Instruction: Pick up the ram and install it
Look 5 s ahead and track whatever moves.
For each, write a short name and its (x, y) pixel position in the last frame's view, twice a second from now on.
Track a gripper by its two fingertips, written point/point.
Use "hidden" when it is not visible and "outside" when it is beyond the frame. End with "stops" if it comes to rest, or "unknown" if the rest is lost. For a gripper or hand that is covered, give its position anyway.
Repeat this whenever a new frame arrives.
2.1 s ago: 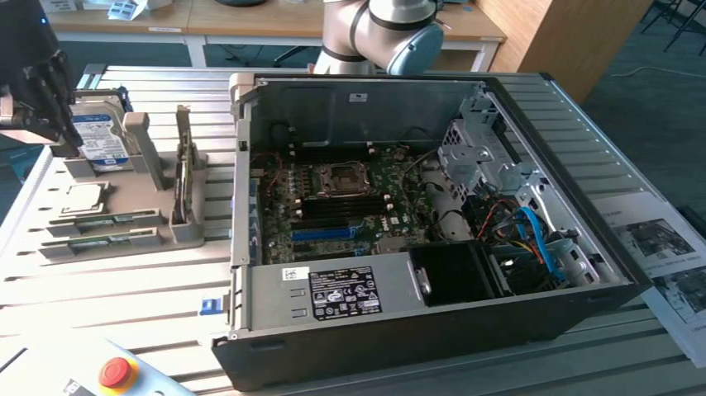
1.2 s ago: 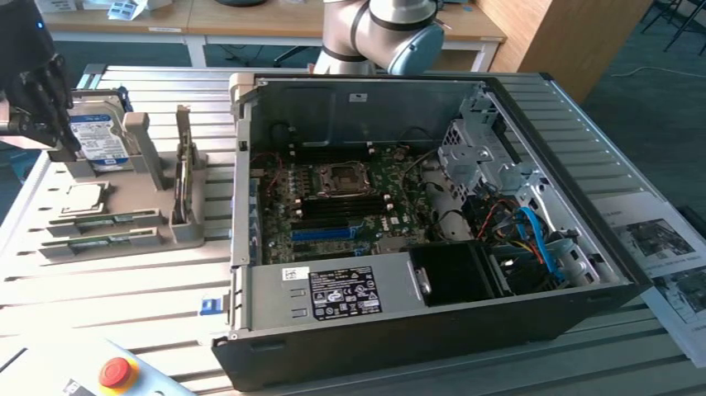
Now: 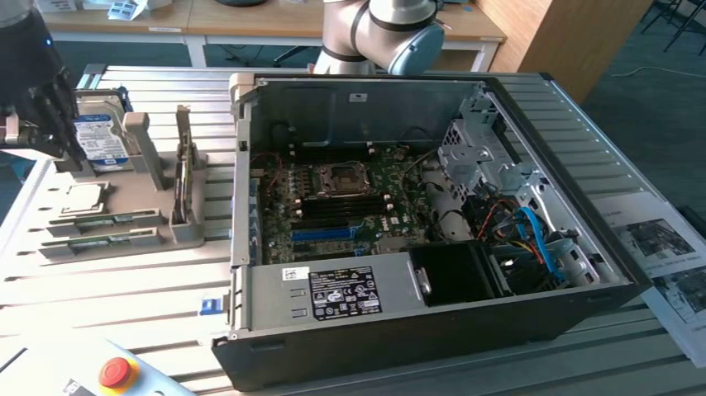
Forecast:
gripper: (78, 163)/(75, 172) (81, 169)/(78, 178) (84, 175)/(81, 183) (86, 181)/(84, 189) (89, 186)/(86, 194) (92, 191)/(89, 200) (94, 197)/(92, 205) (97, 202)/(94, 210) (97, 203)/(95, 211) (97, 206)/(94, 214) (95, 212)/(92, 221)

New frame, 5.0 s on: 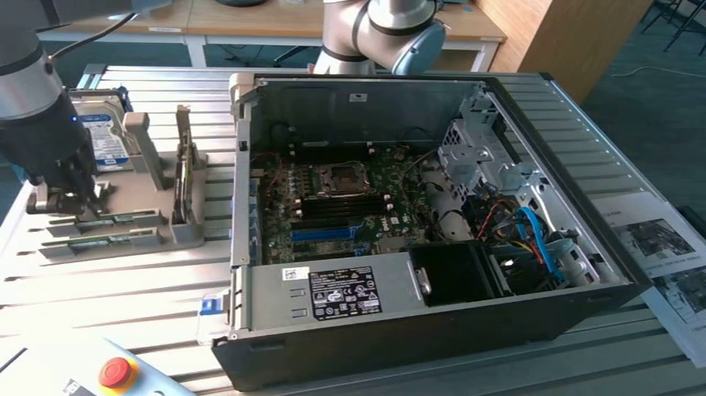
gripper: (95, 212)/(92, 221) (94, 214)/(92, 222) (95, 215)/(93, 224) (98, 220)/(95, 228) (100, 224)/(98, 233) (101, 226)/(98, 234) (103, 226)/(101, 234) (104, 226)/(102, 234) stops

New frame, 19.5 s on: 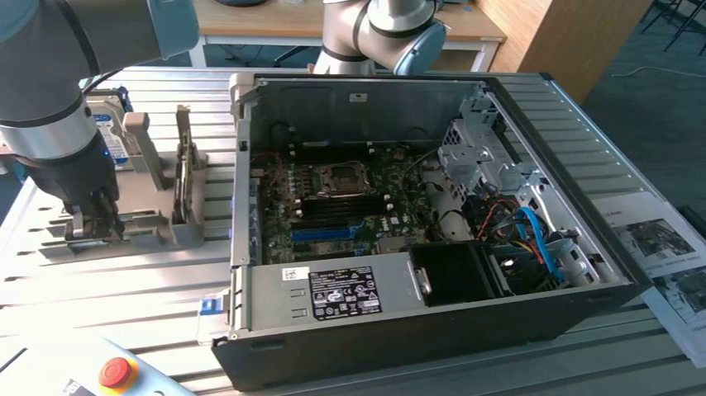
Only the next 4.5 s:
green RAM stick: (100, 241) (100, 241) (100, 241) (100, 240) (99, 239) (99, 238) (95, 234) (91, 229) (85, 223) (77, 213)
gripper: (116, 233)/(115, 241) (116, 236)/(116, 237) (116, 236)/(116, 237) (116, 236)/(116, 237) (116, 236)/(116, 237) (114, 234)/(114, 235) (112, 230)/(111, 231) (108, 224)/(108, 225) (103, 217)/(103, 218) (97, 208)/(97, 209)

